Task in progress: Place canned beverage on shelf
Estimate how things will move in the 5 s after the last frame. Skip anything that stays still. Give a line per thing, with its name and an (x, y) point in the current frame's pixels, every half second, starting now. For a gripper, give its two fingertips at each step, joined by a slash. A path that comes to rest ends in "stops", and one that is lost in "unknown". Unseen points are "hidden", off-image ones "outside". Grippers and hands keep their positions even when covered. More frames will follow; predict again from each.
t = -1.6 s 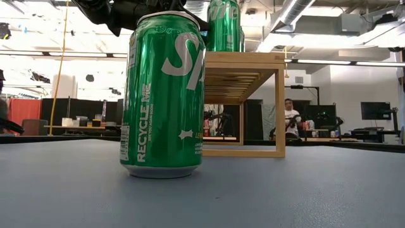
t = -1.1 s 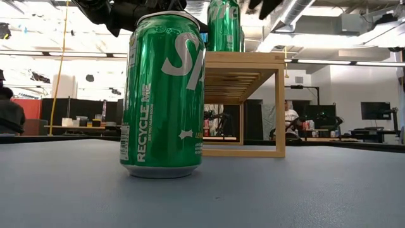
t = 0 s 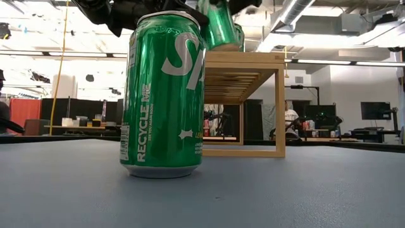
green Sprite can: (219, 19) (221, 15) (223, 11) (219, 18) (210, 31) (202, 39) (191, 39) (196, 22) hidden hidden hidden
robot's left gripper: (211, 35)/(205, 15) (213, 22)/outside (212, 22)/outside (213, 16)/outside (211, 30)/(206, 7) (205, 42)/(199, 25) (192, 53)/(183, 36) (189, 54)/(183, 38) outside outside outside
robot's right gripper: (211, 8)/(219, 22) (205, 6)/(214, 20) (201, 7)/(209, 22) outside outside/(253, 1) outside outside outside outside outside outside

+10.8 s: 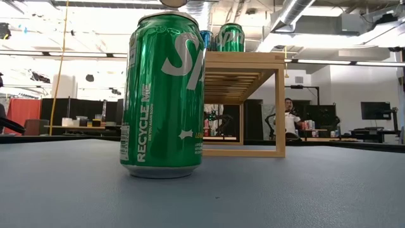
green Sprite can: (173, 0) (171, 1) (169, 1) (177, 11) (185, 20) (187, 26) (187, 30) (189, 35) (190, 37) (193, 38) (195, 39)
robot's left gripper: outside outside outside outside outside (191, 17)/(198, 1) (189, 21)/(199, 7) (188, 26)/(200, 13) (191, 28)/(204, 16) (191, 29)/(205, 19) (191, 31)/(206, 20)

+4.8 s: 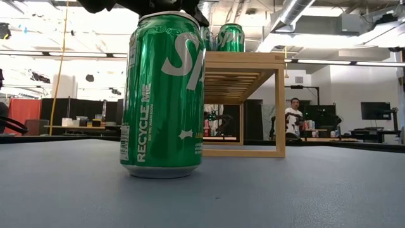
green Sprite can: (195, 39) (195, 39) (195, 39) (196, 39) (198, 39) (200, 40) (203, 41) stops
robot's left gripper: (192, 31)/(206, 19) (191, 31)/(206, 20) (191, 31)/(206, 19) (194, 32)/(209, 21) (194, 31)/(208, 20) (194, 32)/(209, 20) (198, 33)/(213, 22) (201, 33)/(217, 20) (197, 33)/(214, 24) (198, 30)/(214, 19) (189, 22)/(205, 11)

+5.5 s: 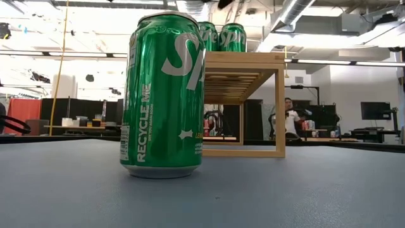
robot's left gripper: outside (141, 7)/outside (140, 8)/outside (141, 9)/outside (142, 9)/outside (142, 9)/outside (142, 11)/outside (153, 21)/(167, 8) (160, 25)/(173, 13) stops
robot's right gripper: (206, 5)/(217, 9) (200, 25)/(200, 25) (203, 33)/(203, 33) (208, 34)/(208, 34) (196, 8)/(196, 8) (198, 20)/(198, 20) (211, 28)/(211, 28) (203, 13)/(203, 13) (201, 20)/(201, 20) (210, 25)/(210, 25) (196, 27)/(196, 27)

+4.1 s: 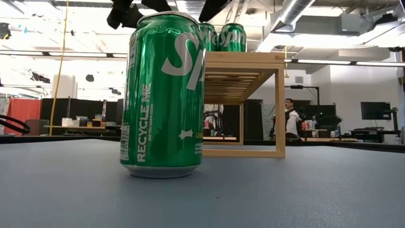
robot's left gripper: (160, 25)/(174, 13) (161, 25)/(174, 12) (160, 26)/(173, 14) (161, 27)/(174, 16) (170, 38)/(177, 36) (185, 47)/(185, 47) (195, 47)/(195, 47) outside outside outside (201, 9)/outside
robot's right gripper: (203, 23)/(203, 23) (205, 21)/(205, 21) (195, 31)/(195, 31) (209, 35)/(209, 35) outside outside outside outside outside outside outside

